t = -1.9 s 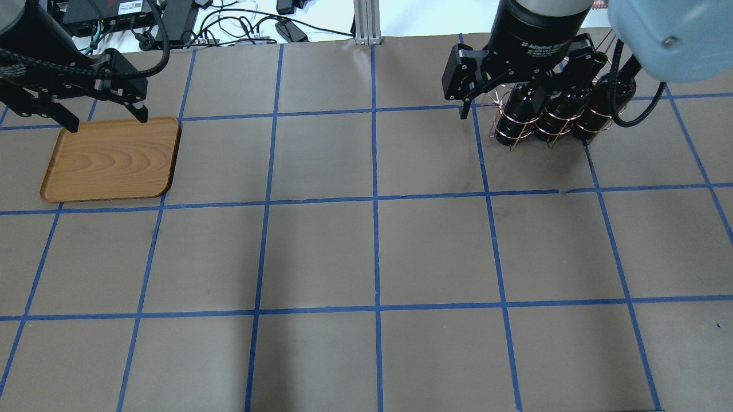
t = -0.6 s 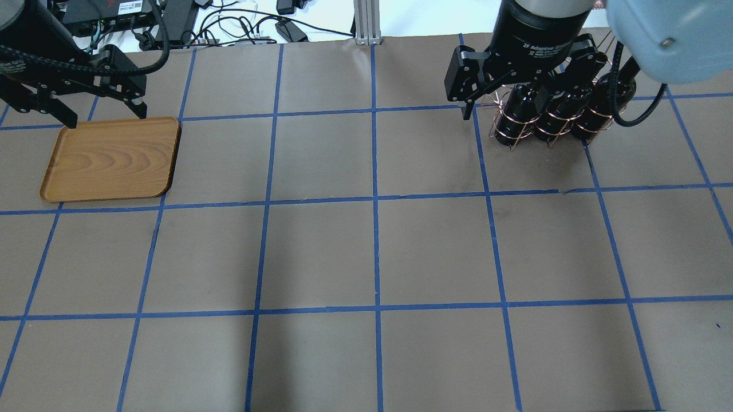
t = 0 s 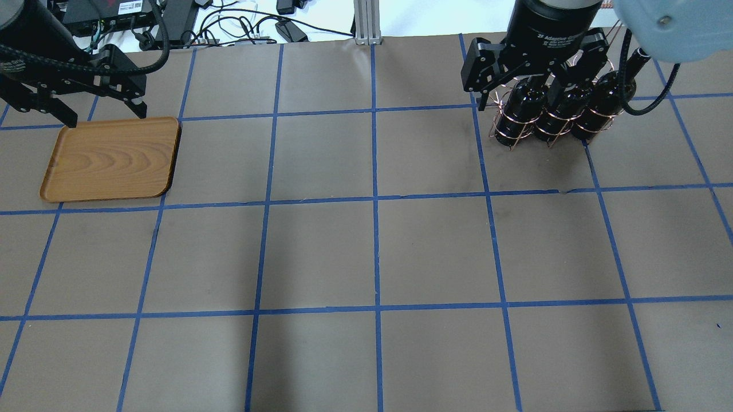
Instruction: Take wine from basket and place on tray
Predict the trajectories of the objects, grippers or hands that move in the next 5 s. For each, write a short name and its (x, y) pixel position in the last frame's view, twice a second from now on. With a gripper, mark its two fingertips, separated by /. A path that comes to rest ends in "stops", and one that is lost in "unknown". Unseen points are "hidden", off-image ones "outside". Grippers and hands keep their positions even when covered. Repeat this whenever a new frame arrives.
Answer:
dark wine bottle: (567, 102) (567, 102) (567, 102) (567, 102) (567, 102) (569, 97) (579, 84) (595, 94) (561, 127) (486, 165) (425, 177)
robot's left gripper: (76, 121)/(141, 113) (71, 121)/(137, 113) (76, 126)/(141, 118) (78, 129)/(143, 124) (82, 120)/(145, 118) (69, 111)/(135, 109) (65, 111)/(132, 110) (62, 113)/(129, 112) (60, 120)/(128, 118) (57, 125)/(125, 122) (56, 129)/(123, 126)
robot's right gripper: (498, 100)/(562, 96) (559, 72)/(617, 65) (576, 60)/(630, 52) (570, 65)/(618, 58) (569, 72)/(608, 66) (578, 72)/(596, 69) (596, 40)/(616, 37) (627, 45)/(650, 41) (554, 106)/(577, 106) (448, 142)/(469, 144) (373, 155)/(391, 159)

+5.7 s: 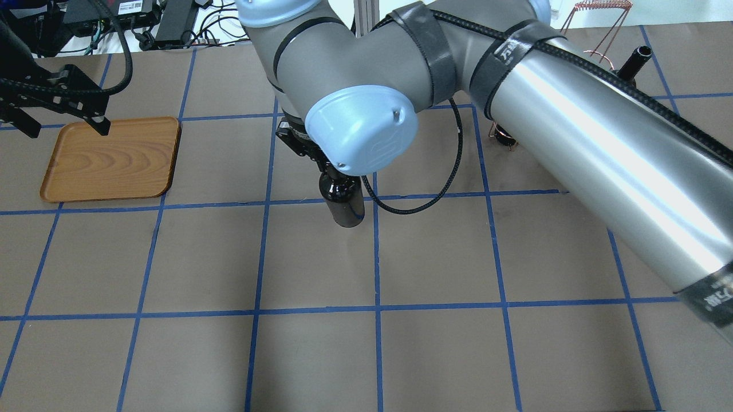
dark wine bottle: (340, 195) (281, 221) (275, 220) stops
robot's left gripper: (34, 132)/(99, 130) (34, 132)/(99, 131) (36, 133)/(100, 132) (36, 134)/(100, 132) (44, 130)/(107, 128) (85, 131)/(149, 130) (168, 160)/(229, 160) (198, 184)/(255, 185) (218, 199)/(271, 203) (226, 201)/(273, 204) (233, 206)/(273, 209)
robot's right gripper: (299, 175)/(317, 180) (258, 201)/(274, 206) (253, 201)/(270, 207) (243, 197)/(279, 208) (256, 168)/(311, 183) (370, 129)/(434, 138) (496, 101)/(565, 101) (538, 79)/(609, 73) stops

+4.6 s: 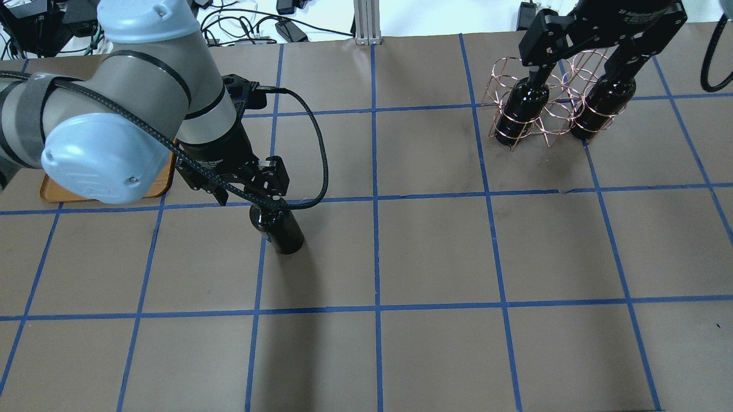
dark wine bottle: (275, 220) (275, 220) (275, 220) (275, 220) (275, 220) (275, 220) (275, 220) (274, 219) (249, 198) (197, 172) (135, 147)
robot's left gripper: (228, 201)/(274, 205) (233, 206)/(273, 209) (246, 208)/(265, 209) (255, 207)/(257, 208) (235, 201)/(271, 203) (231, 190)/(277, 193) (235, 197)/(274, 200) (244, 199)/(265, 200) (227, 183)/(246, 185) (158, 128)/(178, 129) (63, 96)/(82, 99)
robot's right gripper: (536, 78)/(606, 72) (538, 78)/(608, 71) (540, 79)/(610, 72) (540, 77)/(611, 69) (546, 75)/(618, 67) (549, 76)/(623, 67) (552, 76)/(626, 67) (560, 77)/(636, 67) stops

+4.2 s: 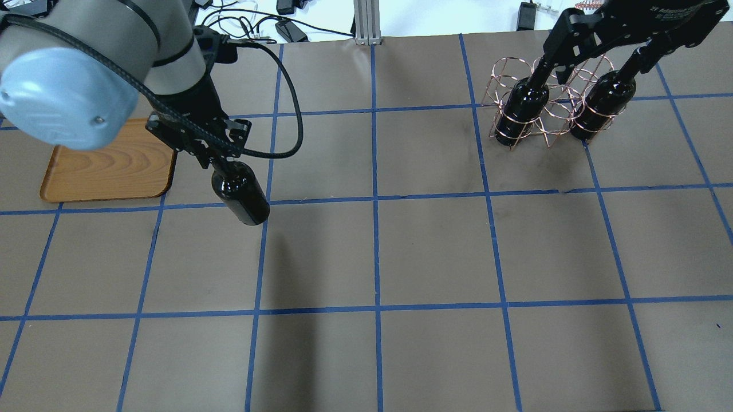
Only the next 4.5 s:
dark wine bottle: (238, 189) (176, 164) (115, 138) (84, 126) stops
robot's left gripper: (210, 166)/(230, 168) (123, 111)/(142, 113) (42, 95)/(60, 98) (22, 95)/(38, 98) (28, 99)/(43, 102) (21, 98)/(47, 102) outside/(38, 90) (31, 77)/(85, 78) (100, 80)/(159, 78) (125, 110)/(187, 106)

